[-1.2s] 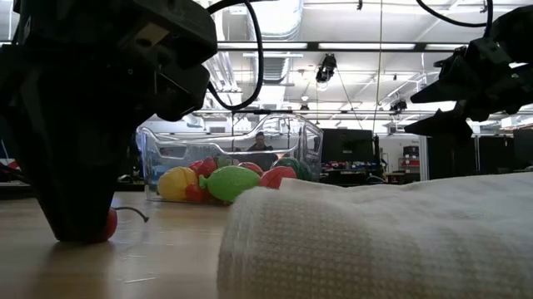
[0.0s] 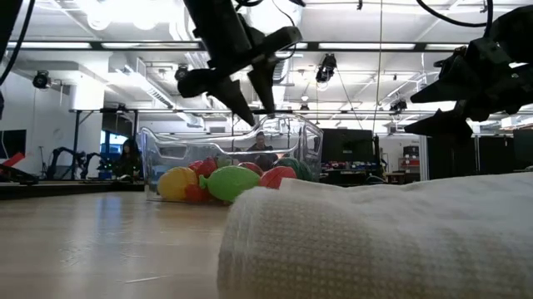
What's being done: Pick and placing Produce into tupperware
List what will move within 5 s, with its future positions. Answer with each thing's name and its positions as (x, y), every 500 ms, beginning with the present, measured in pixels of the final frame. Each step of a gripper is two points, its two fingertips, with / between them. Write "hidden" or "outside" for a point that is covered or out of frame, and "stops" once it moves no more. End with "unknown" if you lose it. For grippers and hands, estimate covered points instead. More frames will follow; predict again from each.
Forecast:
robot's left gripper: (254, 123)/(270, 117) (271, 109)/(304, 86) (253, 41)/(276, 2) (190, 28)/outside (138, 65)/(123, 27) (119, 94)/(105, 64) (117, 129)/(105, 105) stops

